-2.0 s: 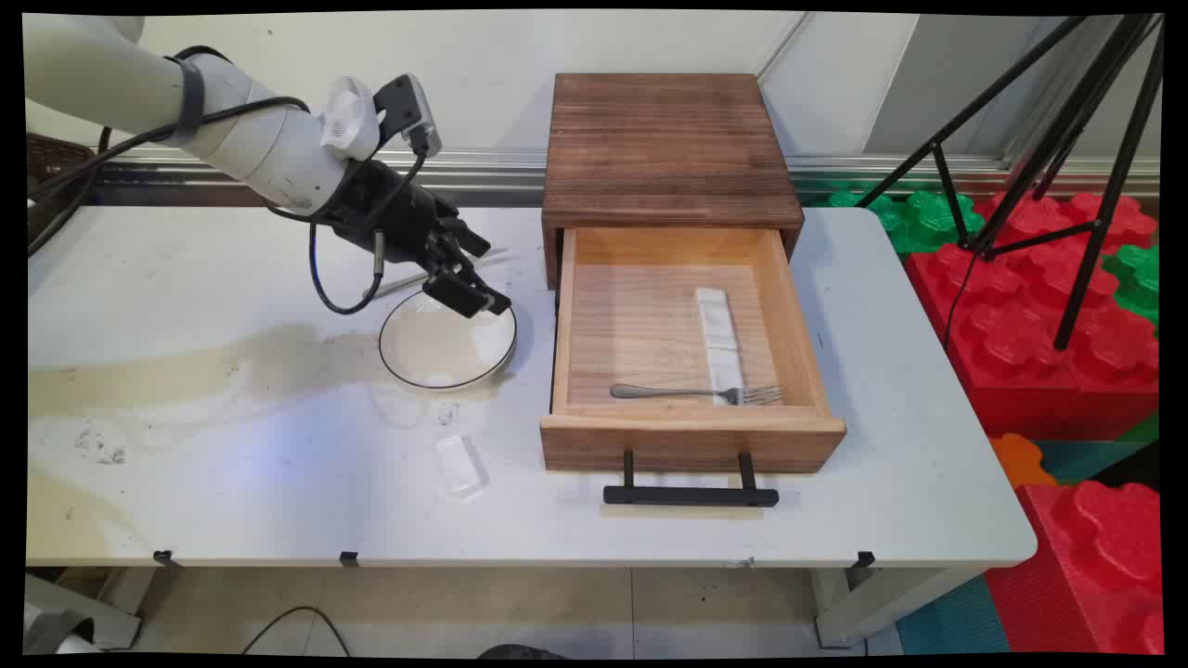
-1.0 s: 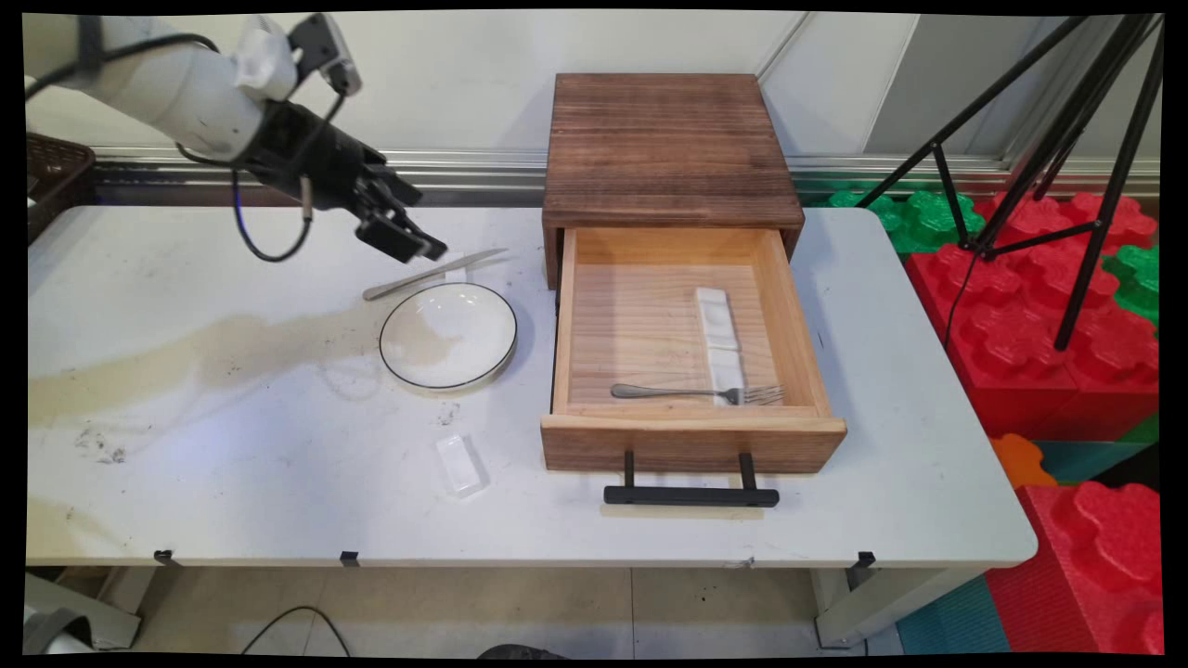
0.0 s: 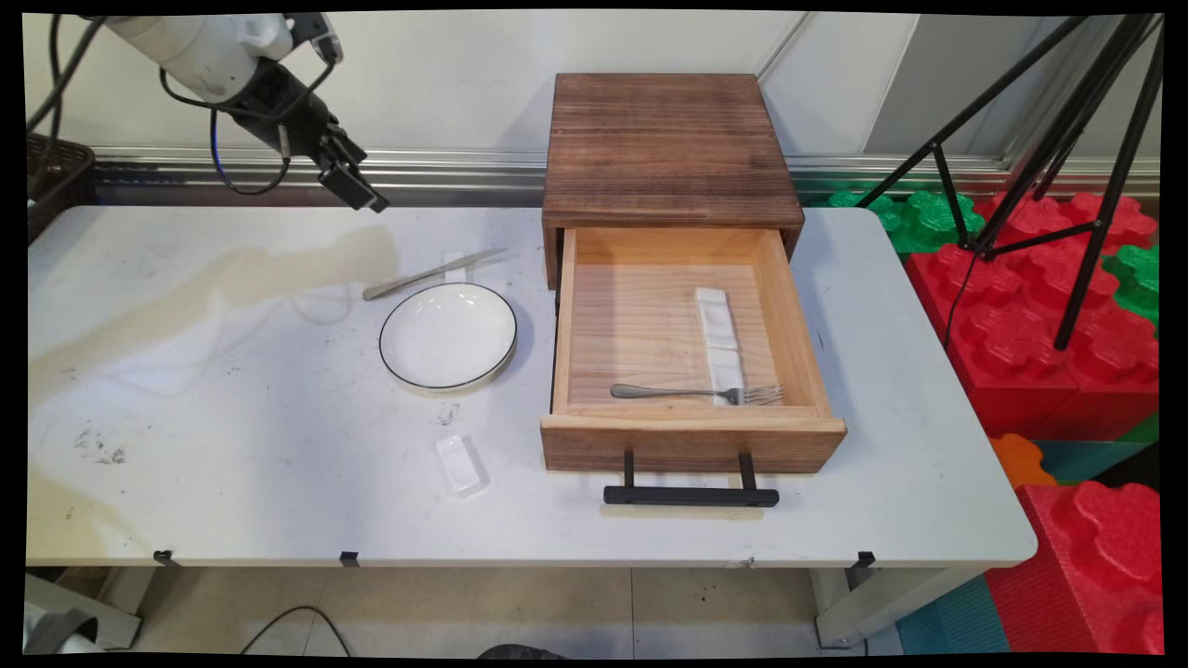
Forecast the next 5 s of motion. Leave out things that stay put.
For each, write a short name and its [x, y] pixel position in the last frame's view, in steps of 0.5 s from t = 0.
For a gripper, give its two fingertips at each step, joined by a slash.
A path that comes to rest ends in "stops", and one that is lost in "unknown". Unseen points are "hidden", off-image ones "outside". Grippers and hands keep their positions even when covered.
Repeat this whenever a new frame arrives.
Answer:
silver table knife: [434, 273] [434, 273] [434, 273] [434, 273] [434, 273] [433, 272] [431, 271] [423, 268] [409, 251] [386, 209] [412, 179]
black robot gripper: [381, 208]/[362, 158] [390, 231]/[377, 183] [401, 253]/[395, 205] [415, 264]/[409, 218] [424, 273]/[418, 230] [428, 276]/[424, 244] [429, 276]/[428, 257] [422, 273]/[422, 261] [410, 255]/[410, 244] [388, 216]/[388, 205] [411, 187]/[411, 175]

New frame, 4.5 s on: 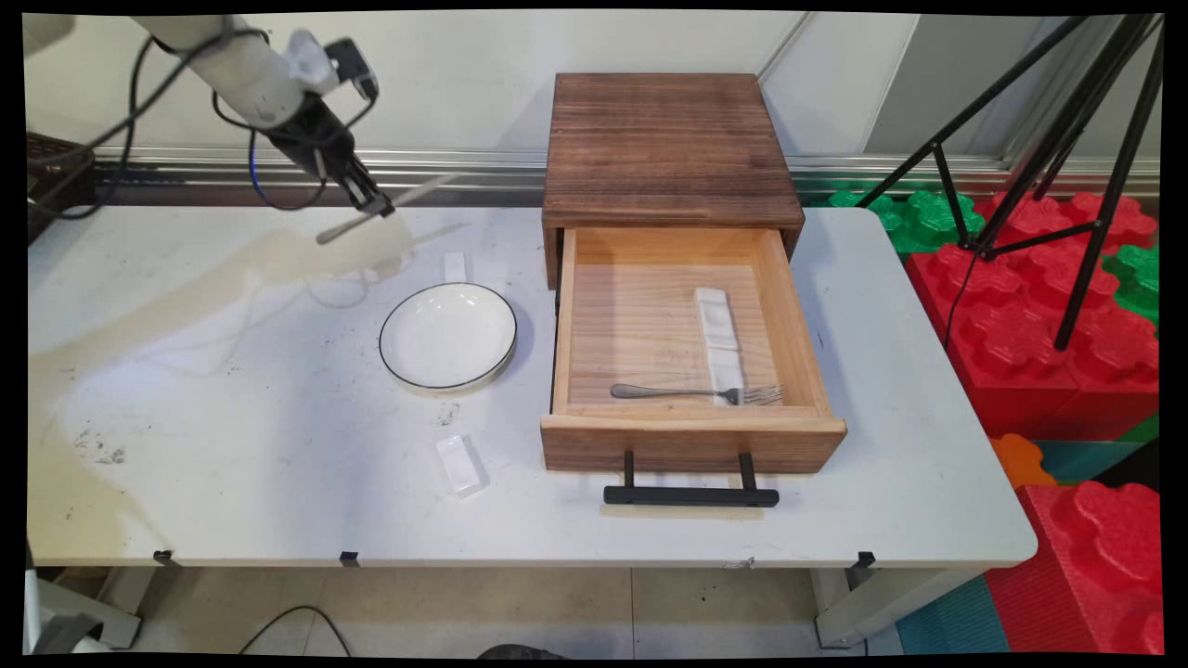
silver table knife: [384, 206] [413, 177] [443, 148] [488, 131] [566, 154] [639, 189] [669, 224] [677, 256] [681, 279] [675, 296] [672, 303]
black robot gripper: [386, 213]/[386, 202] [413, 186]/[413, 173] [439, 158]/[440, 144] [481, 144]/[483, 129] [555, 167]/[559, 152] [626, 202]/[630, 187] [657, 237]/[661, 222] [670, 267]/[672, 254] [673, 290]/[675, 277] [668, 305]/[670, 292] [665, 312]/[666, 301]

